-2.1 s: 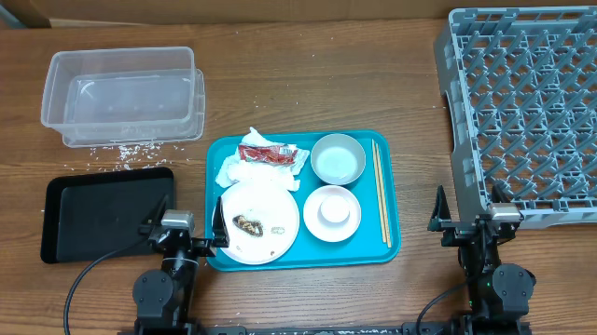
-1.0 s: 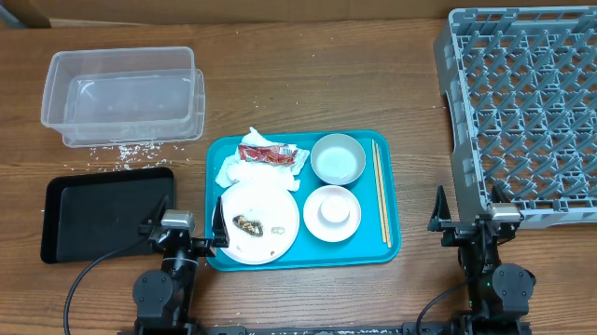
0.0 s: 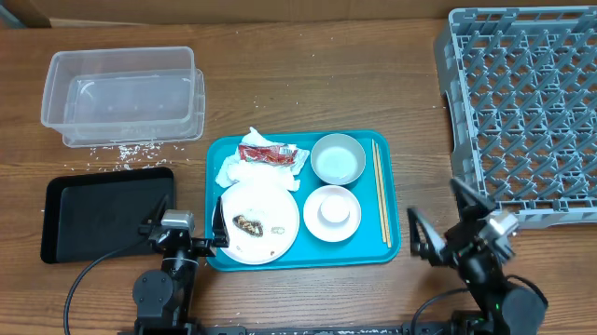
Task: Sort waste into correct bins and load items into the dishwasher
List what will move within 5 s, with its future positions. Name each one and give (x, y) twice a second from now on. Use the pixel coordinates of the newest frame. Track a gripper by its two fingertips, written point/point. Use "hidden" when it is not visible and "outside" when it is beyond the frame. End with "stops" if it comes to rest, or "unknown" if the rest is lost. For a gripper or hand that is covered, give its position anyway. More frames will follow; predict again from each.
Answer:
pale pink bowl: (332, 213) (332, 213) (332, 213) (332, 213) (332, 213) (332, 213) (332, 213) (334, 213) (340, 213) (344, 211) (344, 211)
robot's right gripper: (410, 204)/(451, 177) (419, 238)/(443, 191) (425, 191)/(455, 171) (383, 167)/(427, 166) (309, 196)/(358, 183) (305, 207)/(353, 201) (310, 213)/(352, 209) (317, 212)/(348, 210) (334, 202)/(363, 202) (467, 68)/(498, 85) outside

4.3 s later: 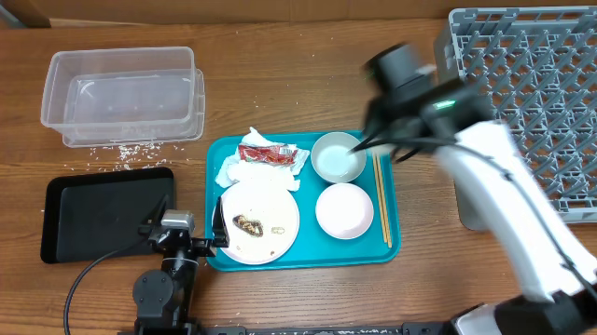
pale pink bowl: (344, 211) (344, 211) (344, 211) (344, 211) (344, 211) (344, 211) (344, 211) (344, 211) (353, 203) (367, 189) (381, 176)
robot's right gripper: (373, 126)/(404, 133) outside outside outside outside (464, 82)/(486, 101) (339, 171)/(372, 166) (306, 201)/(324, 200) (314, 208)/(331, 208) (318, 214)/(322, 214) (327, 201)/(328, 201)

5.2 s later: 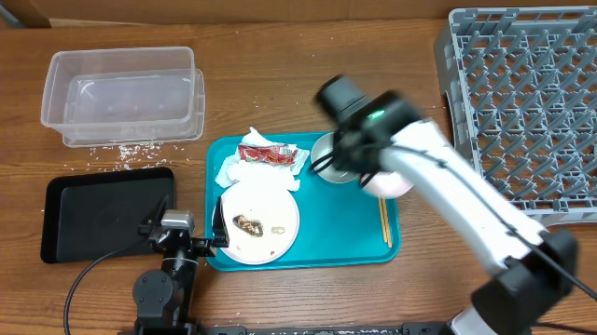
pale pink bowl: (386, 170) (463, 143) (540, 116) (572, 116) (575, 135) (563, 176) stops
light grey bowl: (338, 158) (338, 158) (338, 158) (338, 158) (338, 158) (338, 158) (338, 158) (338, 158) (338, 158) (405, 118) (490, 67)
robot's right gripper: (364, 157)/(364, 157) (575, 81)/(575, 81) (587, 89)/(587, 89) (572, 102)/(572, 102) (591, 125)/(591, 131) outside (544, 120)/(548, 130) (357, 122)/(389, 121) (312, 164)/(327, 160) (324, 174)/(324, 174) (400, 47)/(400, 47)

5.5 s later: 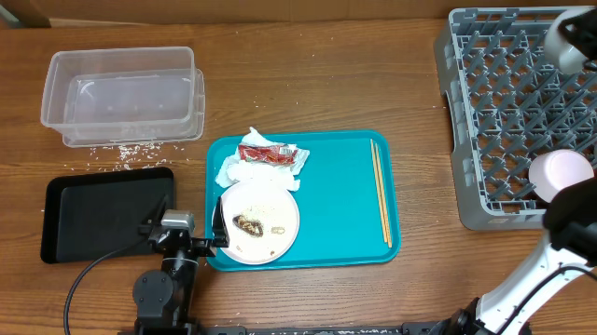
light grey bowl: (568, 41) (560, 57) (563, 73) (571, 94) (571, 100) (570, 102) (569, 106) hidden hidden hidden (568, 107)
robot's right gripper: (565, 28)/(565, 28) (559, 52)/(559, 52) (561, 75)/(560, 84) outside outside (585, 94)/(585, 94) outside (464, 66)/(475, 76) (357, 171)/(383, 172) (366, 183)/(384, 184) (366, 187)/(382, 187)

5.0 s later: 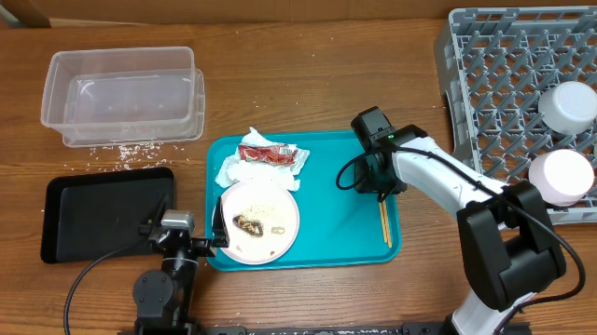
wooden chopstick: (379, 191) (384, 173) (396, 129) (511, 69) (517, 102) (522, 136) stops
robot's right gripper: (366, 187)/(382, 187) (375, 192)/(376, 192) (400, 119)/(400, 119) (515, 53)/(518, 53) (506, 61)/(510, 61) (490, 77)/(501, 79) (426, 122)/(446, 126) (372, 181)/(393, 181) (374, 194)/(391, 194) (375, 191)/(391, 191) (383, 193)/(383, 193)

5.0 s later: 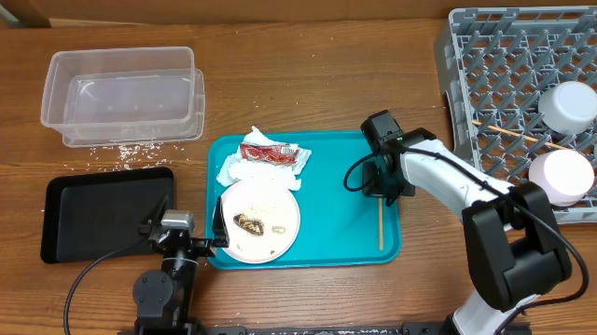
wooden chopstick: (380, 198) (448, 98) (524, 76) (531, 85) (520, 97) (510, 108) stops
robot's left gripper: (168, 195)/(218, 198) (168, 195)/(218, 198) (168, 195)/(218, 198) (168, 195)/(218, 198) (168, 195)/(218, 198) (168, 195)/(218, 198) (180, 191)/(229, 199) (206, 182)/(251, 202) (235, 165)/(281, 171) (298, 195)/(322, 200) (291, 209)/(311, 209)
robot's right gripper: (383, 193)/(383, 193) (438, 87)/(438, 87) (557, 61)/(558, 61) (524, 81)/(540, 95) (522, 57)/(561, 92) (513, 80)/(555, 117) (569, 70)/outside (576, 72)/outside stops

